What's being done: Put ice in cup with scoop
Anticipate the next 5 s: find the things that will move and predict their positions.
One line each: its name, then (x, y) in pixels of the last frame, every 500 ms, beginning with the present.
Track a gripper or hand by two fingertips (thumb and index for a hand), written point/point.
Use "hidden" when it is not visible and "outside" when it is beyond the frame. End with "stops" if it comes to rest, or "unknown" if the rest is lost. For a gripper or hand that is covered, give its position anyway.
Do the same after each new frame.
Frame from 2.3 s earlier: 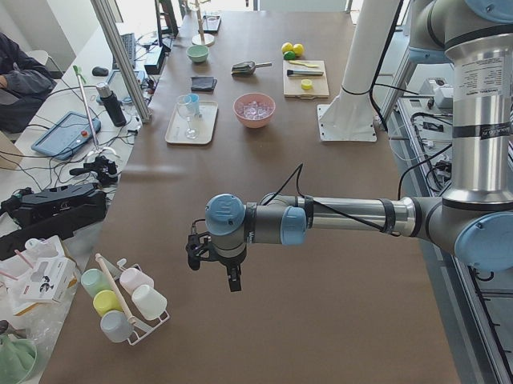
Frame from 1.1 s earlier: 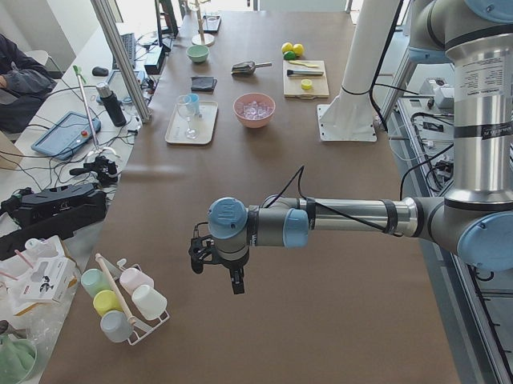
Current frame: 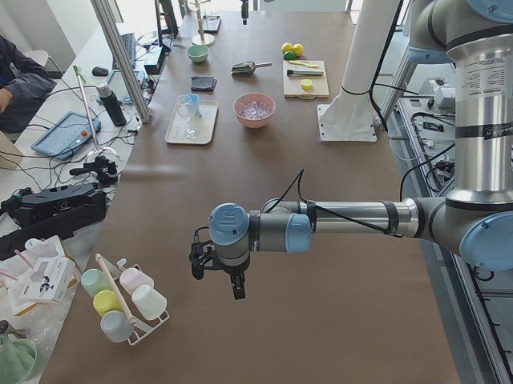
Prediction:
metal scoop: (246, 68) (246, 68) (246, 68) (246, 68) (246, 67) (247, 66) (247, 63) (247, 54) (246, 46) (251, 47) (257, 47)
seated person's hand: (3, 102)/(1, 112) (11, 106)/(10, 116) (19, 110)/(19, 120) (26, 114)/(28, 123) (26, 114)/(28, 123) (26, 114)/(28, 123) (26, 114)/(28, 123) (26, 114)/(28, 123) (26, 113)/(28, 123) (17, 99)/(18, 108) (9, 85)/(9, 93)
robot's left gripper: (240, 292)/(237, 262) (237, 287)/(234, 258) (232, 273)/(232, 245) (223, 247)/(230, 222) (222, 214)/(234, 195) (228, 176)/(246, 165) (236, 158)/(255, 151) (238, 148)/(257, 142) (242, 138)/(261, 135) stops
robot's right gripper: (245, 26)/(247, 20) (251, 46)/(253, 40) (262, 61)/(262, 54) (265, 67)/(265, 59) (265, 69)/(265, 62) (266, 68)/(265, 65) (266, 64)/(266, 62) (265, 52)/(265, 50) (267, 43)/(265, 41) (264, 33)/(261, 31) (264, 28)/(260, 27)

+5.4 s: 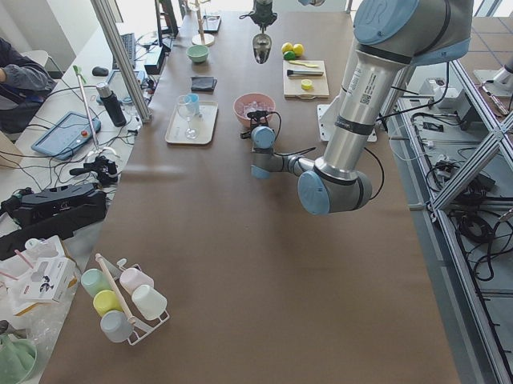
metal scoop: (261, 47) (260, 53) (258, 59) (256, 67) (256, 75) (255, 81) (253, 85) (252, 89) (252, 90) (252, 88) (253, 85)
robot's right gripper: (265, 26)/(261, 26) (263, 31)/(259, 31) (258, 36)/(254, 37) (253, 41)/(249, 42) (254, 49)/(250, 50) (253, 53)/(249, 54) (252, 56)/(248, 57) (252, 60)/(248, 61) (251, 62)/(247, 63) (253, 58)/(249, 59) (255, 51)/(251, 52)

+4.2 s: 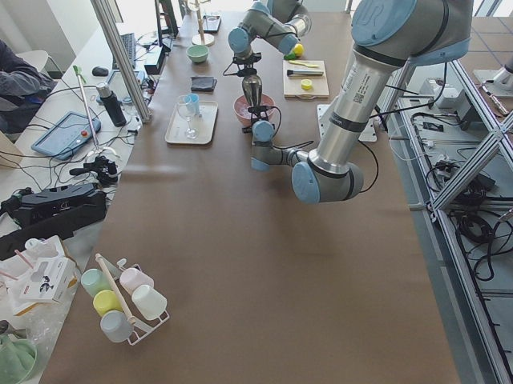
robot's right gripper: (252, 61)/(248, 61) (254, 54)/(250, 55) (254, 51)/(250, 52) (250, 55)/(247, 56) (248, 59)/(244, 60) (247, 65)/(243, 65) (247, 69)/(243, 69) (249, 69)/(245, 69) (250, 72)/(246, 71) stops

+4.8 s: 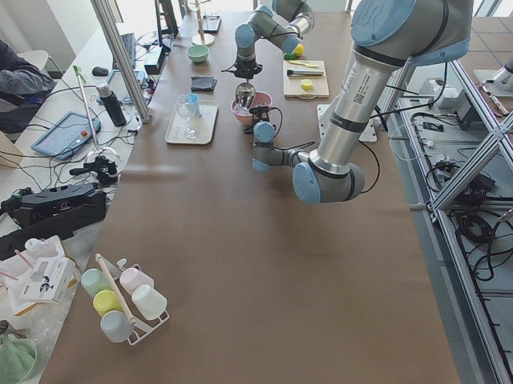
clear ice cube: hidden hidden hidden hidden hidden hidden hidden hidden hidden (239, 112) (232, 132)
robot's right gripper: (253, 73)/(249, 72) (254, 75)/(250, 75) (253, 77)/(250, 76) (253, 77)/(250, 76) (255, 77)/(251, 76) (256, 77)/(252, 77) (258, 80)/(255, 80) (257, 83)/(253, 82) stops

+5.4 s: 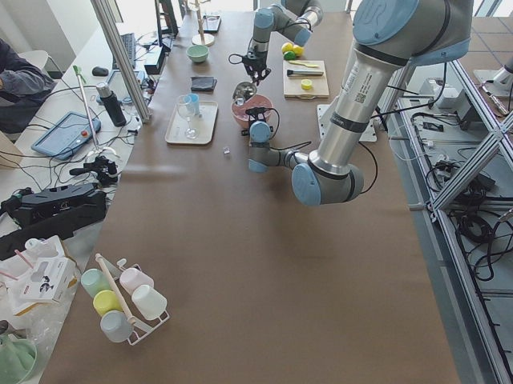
metal scoop: (244, 92) (237, 81) (229, 70) (214, 57) (207, 60) (203, 67) (206, 71) (208, 75) (209, 77) (210, 75) (217, 66)
robot's left gripper: (247, 132)/(264, 129) (246, 132)/(263, 130) (238, 136)/(256, 133) (233, 147)/(252, 142) (226, 155)/(244, 149) (215, 169)/(233, 161) (208, 190)/(225, 178) (210, 215)/(225, 198) (217, 244)/(227, 222) (231, 265)/(234, 238) (236, 272)/(236, 243)
robot's right gripper: (257, 83)/(253, 81) (256, 78)/(252, 76) (246, 67)/(243, 66) (236, 55)/(233, 53) (233, 53)/(231, 51) (227, 58)/(226, 56) (226, 62)/(224, 60) (233, 61)/(232, 58) (233, 59)/(231, 57) (231, 59)/(230, 57) (233, 51)/(232, 49)

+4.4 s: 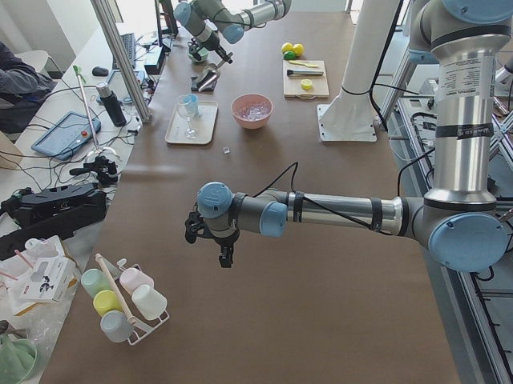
metal scoop: (208, 78) (216, 68) (223, 58) (229, 50) (232, 54) (234, 59) stops
robot's left gripper: (229, 261)/(233, 235) (236, 271)/(236, 243) (238, 274)/(237, 246) (240, 279)/(238, 250) (240, 280)/(239, 252) stops
robot's right gripper: (231, 59)/(230, 57) (232, 54)/(231, 52) (244, 43)/(243, 41) (251, 44)/(251, 42) (254, 50)/(254, 47) (254, 57)/(254, 55) (255, 62)/(255, 59) (254, 63)/(254, 54) (244, 47)/(245, 39) (241, 15)/(240, 8) outside

